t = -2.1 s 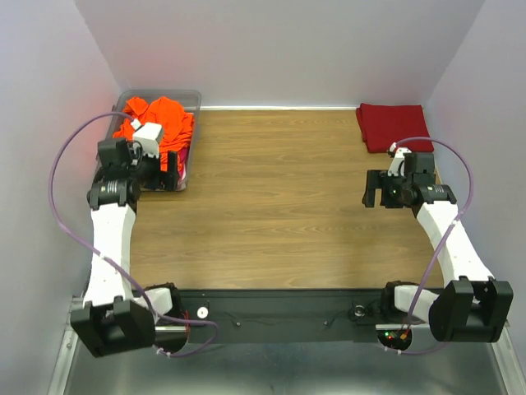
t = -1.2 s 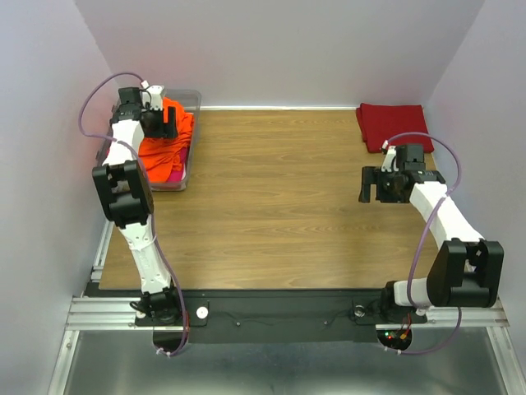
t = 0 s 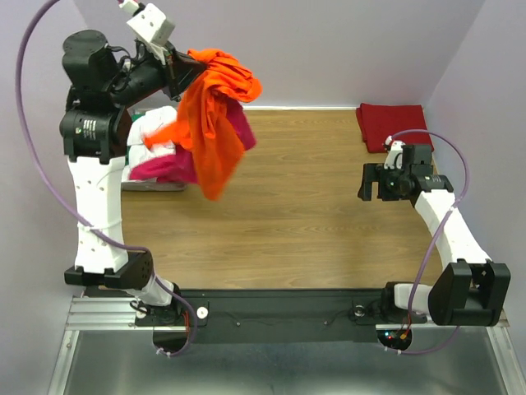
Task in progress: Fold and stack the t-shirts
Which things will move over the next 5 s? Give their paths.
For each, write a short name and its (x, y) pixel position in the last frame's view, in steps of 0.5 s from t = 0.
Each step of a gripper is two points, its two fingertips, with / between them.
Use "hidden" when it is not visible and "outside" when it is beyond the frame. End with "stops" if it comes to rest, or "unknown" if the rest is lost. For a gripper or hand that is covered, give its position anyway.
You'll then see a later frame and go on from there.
orange t-shirt: (210, 118) (175, 115) (110, 99) (140, 152) (146, 155) (146, 155) (146, 155) (146, 155) (146, 155) (146, 155) (133, 136)
pink t-shirt: (200, 152) (191, 153) (138, 148) (161, 157) stops
robot's left gripper: (203, 62)/(203, 62) (139, 44)/(139, 44) (95, 47)/(95, 47) (132, 124)/(141, 124) (127, 132)/(143, 134) (126, 137)/(144, 141) (129, 139)/(134, 140) (118, 86)/(120, 87) (124, 131)/(143, 138) (129, 141)/(133, 142) (102, 95)/(102, 95)

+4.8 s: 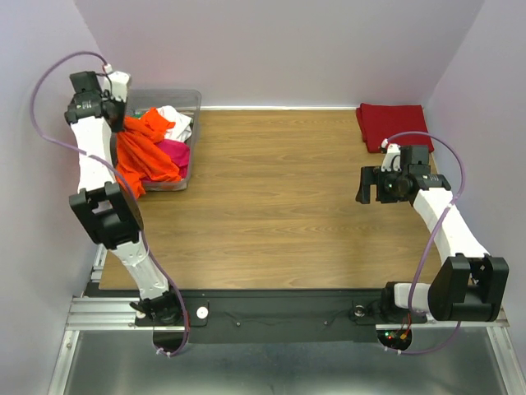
orange t-shirt: (144, 153) (121, 106) (246, 119) (314, 210) (322, 224) (315, 221) (301, 197) (301, 197) (300, 197) (296, 197) (292, 194)
robot's left gripper: (120, 125)/(120, 125) (84, 38)/(84, 38) (213, 49)/(213, 49) (183, 155)/(202, 161) (246, 207)/(256, 225) (251, 219)/(251, 219) (223, 190)/(231, 196) (224, 192)/(231, 199) (227, 193)/(236, 201) (245, 193)/(252, 203) (247, 195)/(247, 195)
robot's right gripper: (357, 198)/(382, 197) (357, 198)/(382, 196) (360, 196)/(385, 195) (365, 190)/(390, 187) (358, 217)/(376, 214) (364, 226)/(366, 225) (362, 186)/(373, 184) (347, 235)/(354, 230) (352, 234)/(352, 234) (351, 222)/(351, 222) (362, 195)/(362, 195)

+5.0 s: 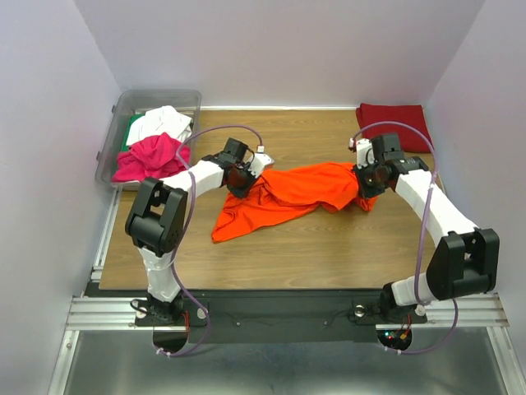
orange t-shirt: (292, 194) (293, 196) (292, 196) (292, 197) (292, 197) (292, 197) (292, 197) (292, 197) (292, 197) (290, 197) (295, 184)
robot's left gripper: (247, 195)/(247, 195) (230, 184)/(230, 184) (213, 183)/(218, 187) (220, 203)/(225, 209) (226, 216)/(230, 221) (226, 218)/(231, 223) (225, 211)/(230, 218) (226, 221)/(231, 227) (228, 223)/(228, 223) (228, 203)/(228, 203) (210, 161)/(210, 161)
robot's right gripper: (360, 195)/(360, 195) (376, 178)/(376, 178) (362, 189)/(362, 189) (361, 187)/(361, 187) (361, 187)/(361, 187) (360, 186)/(360, 186) (360, 188)/(360, 188) (360, 188)/(360, 188) (361, 190)/(361, 190) (366, 182)/(366, 182) (407, 141)/(407, 141)

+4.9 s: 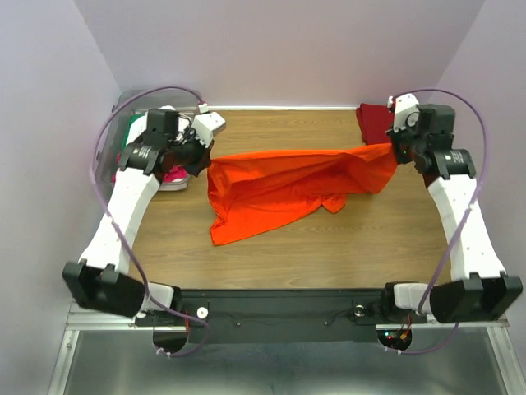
orange t-shirt: (291, 186) (309, 174) (301, 126) (309, 74) (303, 118) (298, 170) (301, 195) (302, 201) (302, 201) (302, 209) (302, 216)
robot's left gripper: (211, 163)/(211, 163) (196, 139)/(196, 139) (204, 90)/(204, 90) (182, 13)/(182, 13) (213, 154)/(213, 154) (206, 191)/(206, 191) (204, 230)/(206, 242) (215, 194)/(221, 202) (215, 186)/(222, 192) (204, 198)/(204, 198) (194, 204)/(198, 209)
robot's right gripper: (400, 146)/(400, 146) (440, 107)/(440, 107) (419, 68)/(419, 68) outside (402, 135)/(402, 135) (396, 178)/(396, 178) (389, 237)/(397, 217) (364, 195)/(373, 189) (362, 187)/(371, 184) (387, 204)/(387, 204) (388, 205)/(393, 203)

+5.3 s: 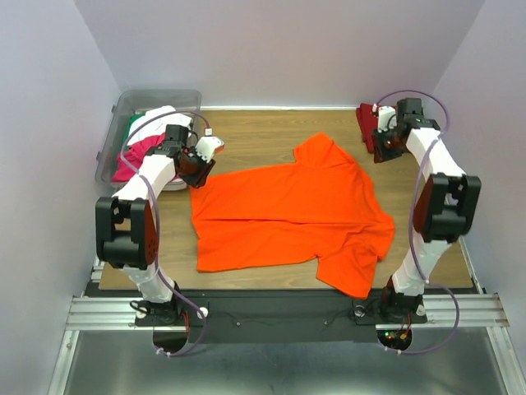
orange t-shirt: (302, 216) (302, 216) (302, 212) (302, 207) (302, 205) (302, 208) (303, 219) stops
robot's left gripper: (199, 179)/(205, 184) (205, 187)/(211, 192) (208, 183)/(210, 184) (210, 161)/(216, 164) (205, 166)/(212, 170) (205, 200)/(211, 205) (197, 205)/(204, 214) (205, 165)/(216, 174) (208, 165)/(219, 173) stops
robot's right gripper: (375, 161)/(380, 160) (360, 174)/(364, 173) (374, 171)/(374, 171) (378, 162)/(381, 161) (375, 164)/(382, 162) (371, 202)/(374, 201) (376, 208)/(383, 204) (360, 157)/(368, 156) (349, 147)/(357, 146) (342, 152)/(350, 151) (340, 147)/(347, 147)

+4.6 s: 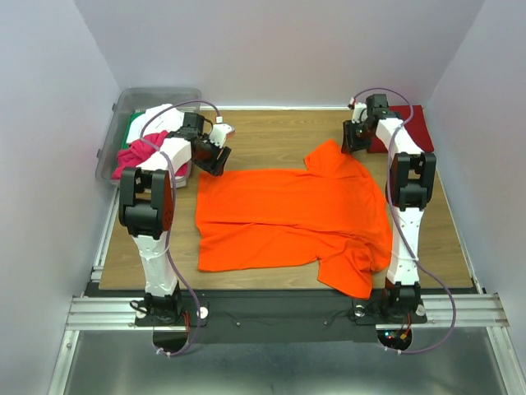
orange t-shirt: (303, 219) (303, 219) (303, 219) (304, 217) (304, 214) (304, 213) (305, 210) (306, 208) (304, 205) (302, 206) (302, 210)
robot's left gripper: (210, 165)/(222, 174) (210, 165)/(222, 173) (207, 168)/(218, 176) (203, 170)/(214, 179) (205, 161)/(216, 169) (211, 150)/(220, 157) (211, 157)/(217, 162) (214, 158)/(214, 158) (214, 147)/(214, 147) (205, 145)/(205, 145) (203, 158)/(203, 158)
robot's right gripper: (342, 152)/(349, 151) (340, 150)/(347, 149) (346, 156)/(347, 156) (354, 154)/(354, 154) (361, 150)/(361, 150) (361, 149)/(361, 149) (361, 149)/(361, 149) (360, 140)/(360, 140) (362, 128)/(362, 128) (367, 126)/(367, 126) (367, 148)/(367, 148)

